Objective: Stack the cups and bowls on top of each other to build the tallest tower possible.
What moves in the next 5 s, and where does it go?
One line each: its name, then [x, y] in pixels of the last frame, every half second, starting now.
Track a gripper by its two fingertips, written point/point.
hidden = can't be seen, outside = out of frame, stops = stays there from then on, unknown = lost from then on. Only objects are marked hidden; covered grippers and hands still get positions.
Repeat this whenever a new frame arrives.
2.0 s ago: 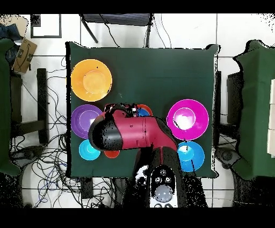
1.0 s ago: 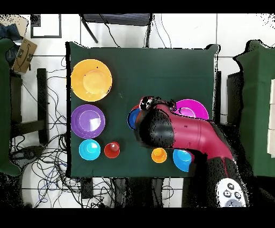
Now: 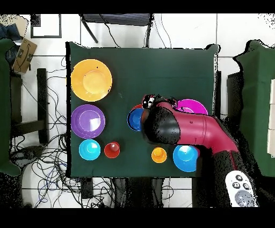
gripper: [156, 94]/[166, 96] [163, 99]/[172, 101] [161, 106]/[171, 108] [164, 114]/[173, 115] [167, 117]/[176, 119] [172, 120]/[181, 122] [178, 124]/[186, 126] [179, 127]/[187, 130] [179, 131]/[187, 133] [180, 138]/[188, 140] [181, 139]/[188, 141]

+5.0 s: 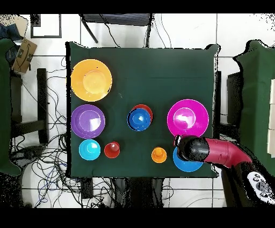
gripper: [181, 139]/[188, 141] [181, 138]/[189, 140] [183, 135]/[191, 137] [179, 128]/[188, 130] [169, 125]/[178, 126] [159, 126]/[168, 127] [151, 128]/[159, 128] [146, 130]/[155, 130] [148, 133]/[156, 134] [149, 138]/[158, 138] [150, 141]/[158, 142]

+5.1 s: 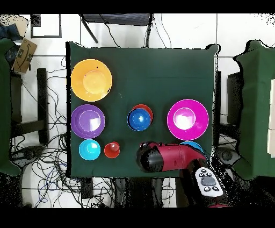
gripper: [150, 143]/[158, 144] [150, 150]/[158, 150] [147, 157]/[155, 157] [143, 159]/[151, 159] [142, 154]/[149, 154] [143, 156]/[151, 156] [146, 159]/[153, 159] [148, 160]/[156, 160] [149, 160]/[156, 161] [153, 160]/[154, 161] [155, 158]/[155, 158]

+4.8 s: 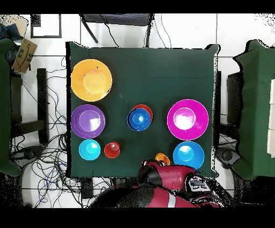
gripper: [155, 159]/[155, 159] [155, 153]/[155, 153] [149, 148]/[149, 148] [143, 130]/[143, 130] [141, 119]/[141, 119] [138, 117]/[138, 117] [134, 118]/[134, 118] [131, 118]/[131, 118] [132, 118]/[132, 118] [134, 119]/[134, 119] [135, 120]/[135, 120]

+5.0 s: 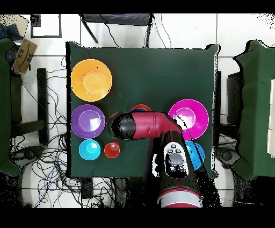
gripper: [135, 120]/[135, 120] [135, 120]/[135, 120] [131, 120]/[138, 120] [130, 120]/[139, 121] [130, 119]/[139, 120] [131, 116]/[140, 117] [129, 115]/[139, 116] [109, 119]/[119, 119] [90, 131]/[100, 130] [90, 133]/[99, 133] [91, 137]/[100, 136]

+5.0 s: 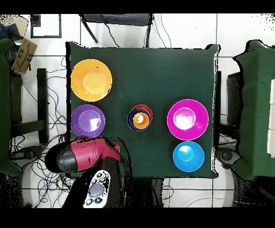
turquoise cup: hidden [90, 150] [90, 150] [90, 150] [90, 150] [90, 150] [90, 150] [90, 150] [90, 150] [90, 150] [95, 153]
gripper: [91, 137]/[100, 137] [96, 142]/[104, 142] [96, 143]/[103, 144] [94, 144]/[101, 144] [93, 143]/[101, 144] [91, 142]/[99, 143] [91, 142]/[99, 143] [92, 142]/[99, 143] [93, 145]/[100, 146] [96, 148]/[104, 149] [99, 151]/[106, 153]

